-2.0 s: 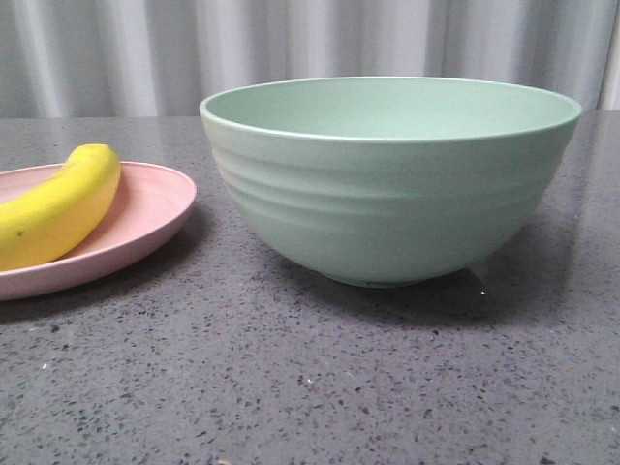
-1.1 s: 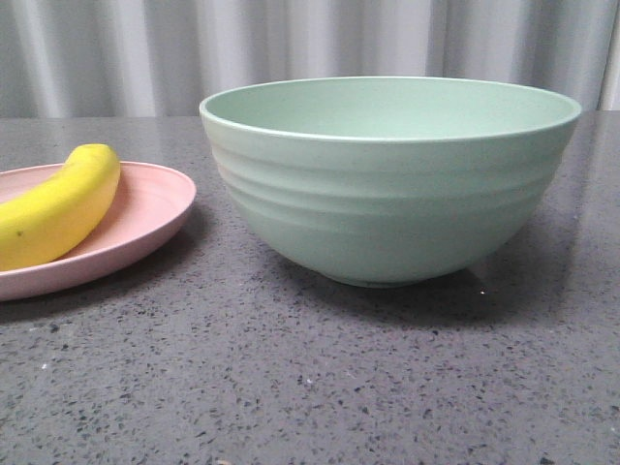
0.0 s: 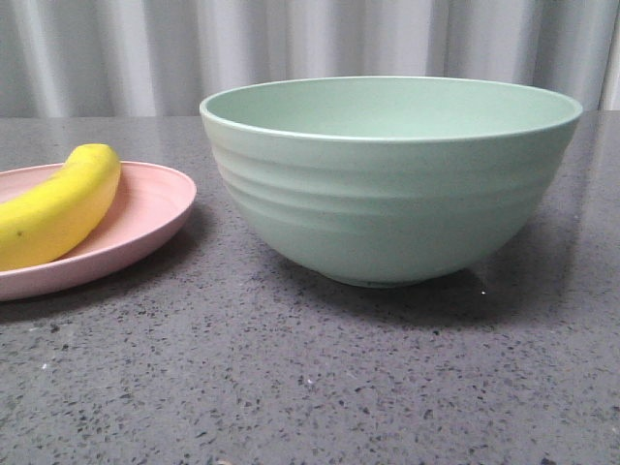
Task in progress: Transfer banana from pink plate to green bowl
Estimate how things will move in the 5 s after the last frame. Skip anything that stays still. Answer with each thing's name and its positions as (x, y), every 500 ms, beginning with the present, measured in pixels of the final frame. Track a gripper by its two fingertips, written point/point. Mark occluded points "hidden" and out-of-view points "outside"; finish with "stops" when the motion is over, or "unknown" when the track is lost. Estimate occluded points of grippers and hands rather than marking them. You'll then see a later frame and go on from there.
yellow banana: (50, 213) (50, 213) (50, 213) (50, 213) (50, 213) (50, 213) (50, 213) (50, 213) (48, 212) (44, 174) (131, 27)
left gripper: outside outside outside outside outside outside outside (51, 207)/(5, 196) (58, 238)/(19, 211) (70, 192)/(27, 169) (215, 21)/(170, 8)

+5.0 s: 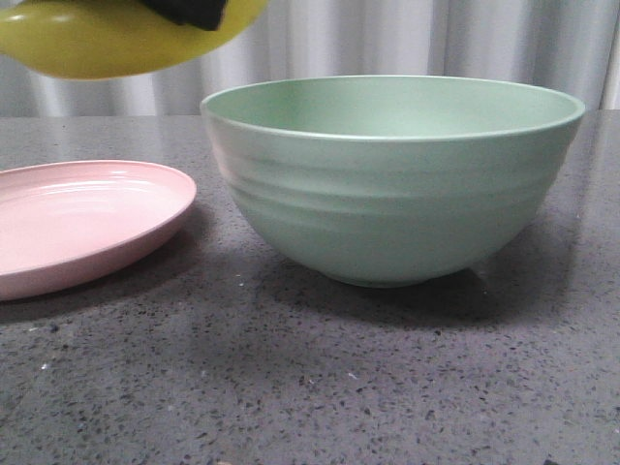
yellow banana: (131, 27) (211, 68) (246, 51) (280, 35) (327, 38) (400, 107) (391, 121) (386, 126) stops
left gripper: (215, 21)/(170, 8) (323, 60)/(266, 41) outside outside outside outside outside outside outside outside outside

